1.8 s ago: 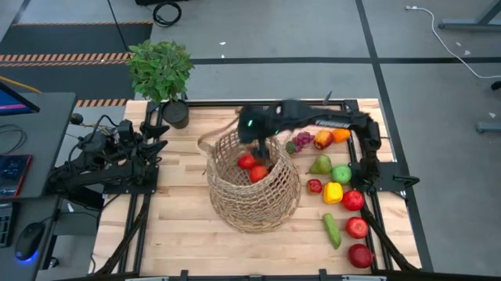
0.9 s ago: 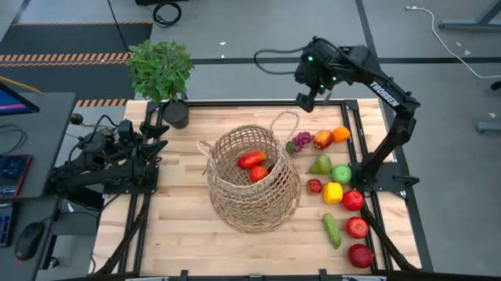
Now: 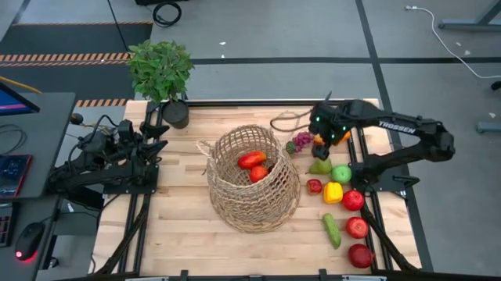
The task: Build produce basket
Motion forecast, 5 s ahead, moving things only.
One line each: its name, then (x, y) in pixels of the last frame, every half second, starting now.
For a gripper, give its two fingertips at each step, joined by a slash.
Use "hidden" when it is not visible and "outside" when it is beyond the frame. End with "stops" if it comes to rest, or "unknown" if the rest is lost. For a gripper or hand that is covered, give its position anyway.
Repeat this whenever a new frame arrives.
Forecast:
green pear: (321, 165) (321, 165) (321, 165) (321, 165) (321, 165) (319, 169) (318, 176) (317, 180) (316, 188) stops
small red-yellow apple: (314, 187) (314, 187) (314, 187) (314, 187) (314, 187) (314, 187) (312, 189) (310, 192) (307, 199) stops
yellow bell pepper: (333, 193) (333, 193) (333, 193) (333, 193) (333, 193) (333, 193) (333, 193) (333, 194) (333, 201) stops
robot's right gripper: (314, 157)/(323, 143) (315, 162)/(330, 153) (316, 154)/(331, 151) (315, 163)/(331, 160) (308, 148)/(324, 150) (311, 159)/(327, 160) (310, 168)/(324, 165) (311, 177)/(322, 169) (312, 188)/(321, 177) (316, 194)/(322, 179) (315, 197)/(319, 181)

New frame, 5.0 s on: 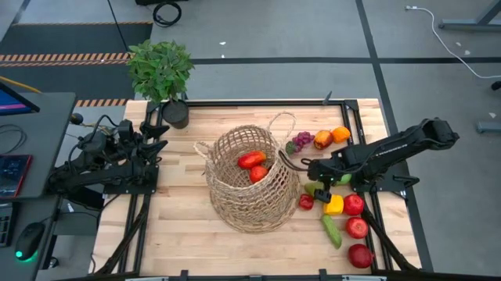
green pear: (316, 190) (316, 187) (318, 183) (319, 184) (311, 169) (298, 135) (278, 126) (254, 132) (245, 127) (238, 132) (234, 139)
robot's right gripper: (315, 197)/(319, 181) (313, 195)/(318, 182) (316, 188)/(322, 175) (321, 193)/(325, 182) (304, 169)/(298, 161) (303, 124)/(290, 117) (282, 122)/(275, 117) (254, 140)/(253, 126) (245, 139)/(243, 115) (242, 147)/(232, 126) (237, 157)/(225, 139)

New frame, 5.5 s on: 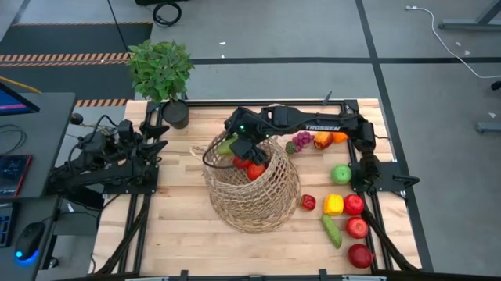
green pear: (230, 146) (243, 162) (251, 166) (247, 169) stops
robot's right gripper: (239, 157)/(227, 140) (254, 169)/(241, 155) (256, 175)/(246, 157) (246, 150)/(239, 128) (272, 107)/(274, 83) (302, 122)/(306, 103) (309, 166)/(310, 147) (310, 196)/(307, 176) (314, 209)/(310, 188) (310, 201)/(309, 181) (307, 207)/(307, 189)

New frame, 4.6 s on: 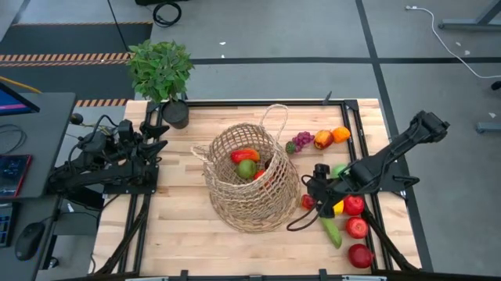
small red-yellow apple: (308, 202) (308, 202) (308, 204) (306, 208) (301, 214) (306, 208) (313, 203) (307, 187) (298, 169) (295, 164) (282, 157)
robot's right gripper: (309, 205)/(308, 185) (307, 208)/(308, 190) (306, 211)/(307, 192) (305, 214)/(306, 196) (302, 222)/(301, 206) (303, 225)/(292, 206) (317, 215)/(300, 197) (302, 183)/(290, 180) (295, 162)/(285, 171) (296, 163)/(285, 169) (275, 160)/(274, 149)

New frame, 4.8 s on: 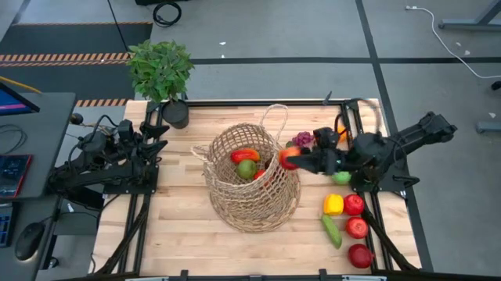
small red-yellow apple: (290, 158) (270, 155) (250, 153) (237, 156) (233, 166) (229, 177) hidden hidden hidden hidden hidden
robot's right gripper: (286, 159)/(279, 156) (258, 167)/(261, 152) (237, 167)/(241, 151) (233, 160)/(235, 144) (242, 172)/(236, 157) (242, 175)/(236, 154) (247, 142)/(247, 120) (282, 110)/(289, 89) (310, 124)/(316, 104) (314, 143)/(319, 126) (324, 147)/(325, 129)

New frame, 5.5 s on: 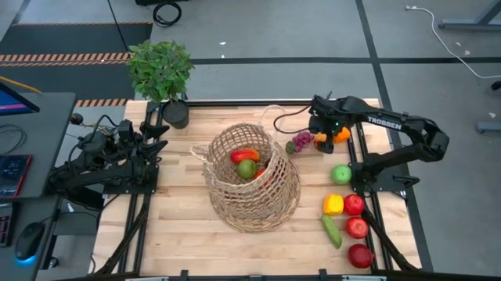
orange-red peach: (323, 140) (323, 140) (323, 140) (322, 140) (320, 140) (315, 140) (314, 130) (321, 107) (328, 84) (338, 63) (347, 53)
robot's right gripper: (319, 147)/(324, 130) (329, 140)/(341, 127) (330, 145)/(332, 127) (327, 148)/(326, 130) (323, 149)/(321, 131) (320, 149)/(318, 135) (322, 144)/(323, 129) (329, 124)/(335, 109) (329, 96)/(342, 84) (327, 66)/(345, 57) (331, 63)/(342, 50)

